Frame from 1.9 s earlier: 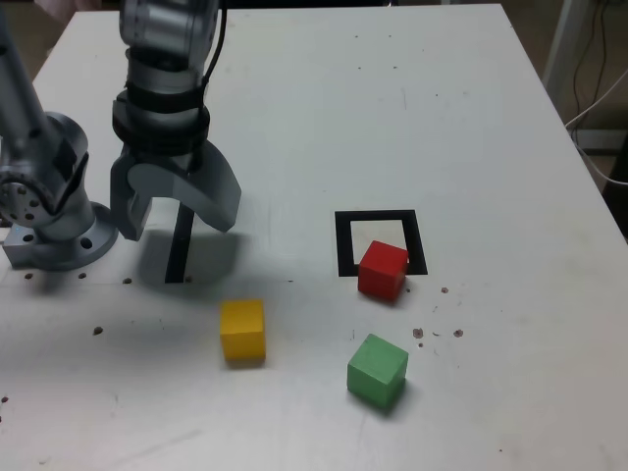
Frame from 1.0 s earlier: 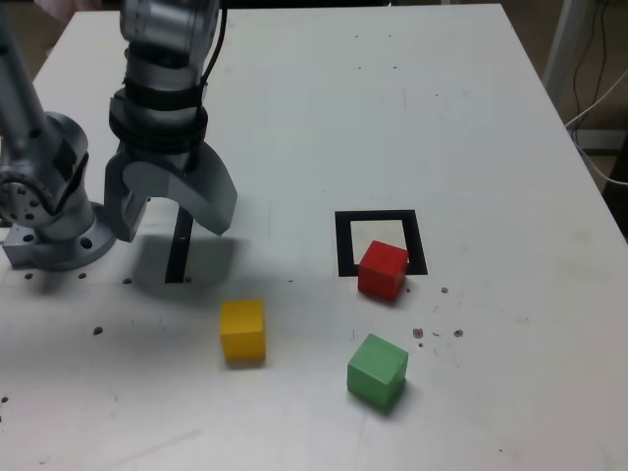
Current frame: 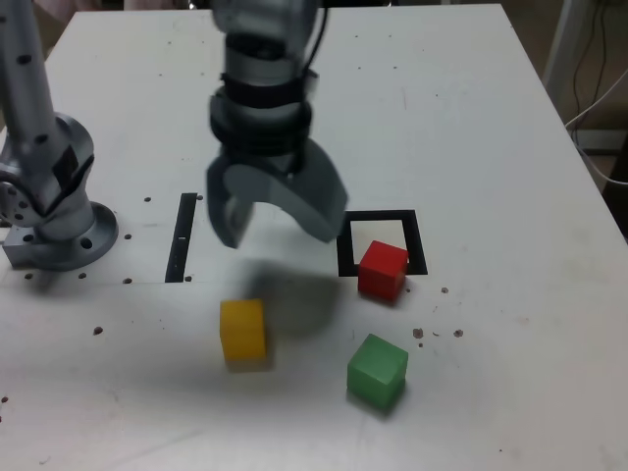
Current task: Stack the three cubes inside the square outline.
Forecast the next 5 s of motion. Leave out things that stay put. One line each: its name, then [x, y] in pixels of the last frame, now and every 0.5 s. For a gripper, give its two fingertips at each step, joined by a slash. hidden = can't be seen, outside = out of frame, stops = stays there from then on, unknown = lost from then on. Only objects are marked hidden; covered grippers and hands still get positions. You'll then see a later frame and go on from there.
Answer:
red cube: [383, 271] [383, 271] [383, 271] [383, 271] [381, 270] [378, 264] [376, 248] [374, 233] [376, 227] stops
gripper: [328, 258]/[240, 233] [390, 274]/[303, 240] [425, 304]/[343, 266] [393, 284]/[367, 272] [393, 283]/[368, 271] [392, 281]/[367, 270] [373, 253]/[344, 248] [381, 233]/[355, 231] [415, 241]/[362, 237] [436, 238]/[353, 231] [399, 205]/[312, 201]

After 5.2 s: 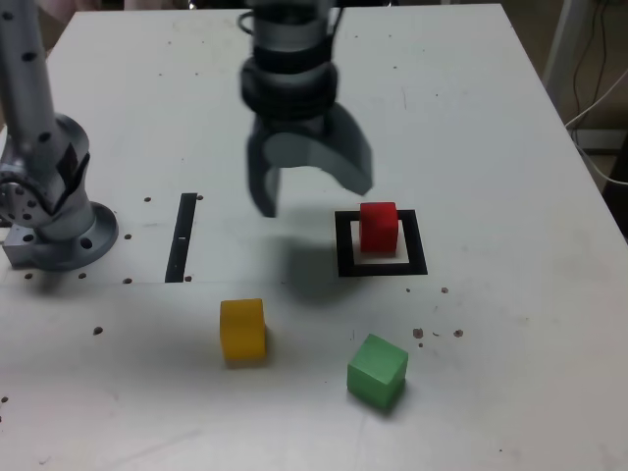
yellow cube: [242, 330] [242, 330] [242, 330] [242, 330] [242, 330] [242, 329] [251, 298] [278, 224] [328, 189] [377, 185] [386, 195]
gripper: [368, 209]/[279, 202] [306, 243]/[213, 233] [272, 293]/[172, 279] [289, 348]/[193, 329] [271, 360]/[210, 347] [252, 354]/[223, 348] [246, 337]/[217, 331] [279, 252]/[250, 248] [340, 212]/[312, 208] [384, 209]/[358, 204] [393, 220]/[368, 214]

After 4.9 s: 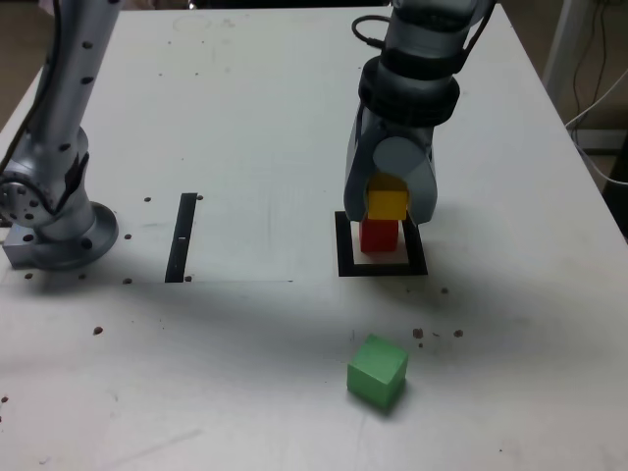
green cube: [378, 371] [378, 371] [378, 371] [378, 371] [378, 371] [378, 371] [378, 371] [378, 371] [375, 372] [364, 371] [351, 337]
gripper: [394, 220]/[368, 214] [432, 230]/[358, 213] [434, 233]/[350, 213] [421, 197]/[330, 182] [422, 280]/[322, 251] [430, 371]/[326, 328] [425, 392]/[327, 345] [410, 412]/[329, 370] [364, 388]/[337, 374] [369, 392]/[341, 378] [360, 365]/[333, 351]

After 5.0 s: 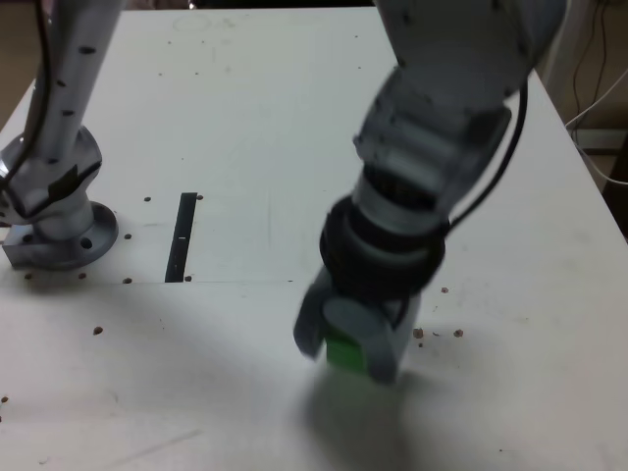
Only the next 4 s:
green cube: [351, 337] [359, 226] [368, 164] [375, 161] [384, 175] stops
gripper: [360, 365]/[333, 351] [360, 230]/[332, 223] [380, 176]/[352, 173] [381, 183]/[355, 179] [444, 201]/[359, 186] [446, 195]/[357, 179] [391, 136]/[297, 128] [282, 159]/[190, 151] [219, 223]/[132, 210]

